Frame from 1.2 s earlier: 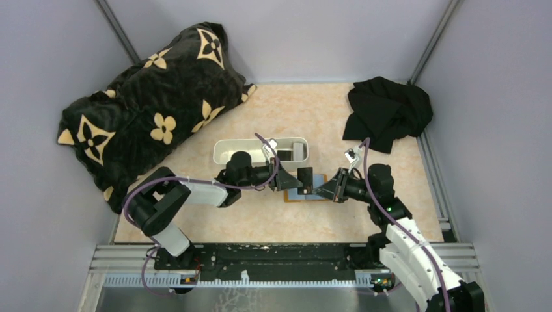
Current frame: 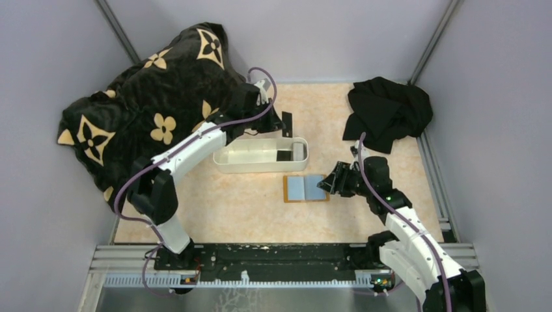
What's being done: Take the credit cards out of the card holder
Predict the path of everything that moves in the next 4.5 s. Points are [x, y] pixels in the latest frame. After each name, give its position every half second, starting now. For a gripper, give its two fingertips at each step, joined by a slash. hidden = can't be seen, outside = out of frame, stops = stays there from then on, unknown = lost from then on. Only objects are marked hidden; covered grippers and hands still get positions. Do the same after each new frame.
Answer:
black credit card: [287, 124] [284, 141] [286, 152] [286, 154] stops
robot's left gripper: [285, 126]/[285, 126] [280, 149]/[280, 149] [286, 154]/[286, 154] [290, 155]/[290, 155] [294, 156]/[295, 156] [299, 154]/[302, 154] [297, 156]/[304, 156] [295, 153]/[304, 154] [274, 141]/[291, 141] [253, 147]/[271, 147]

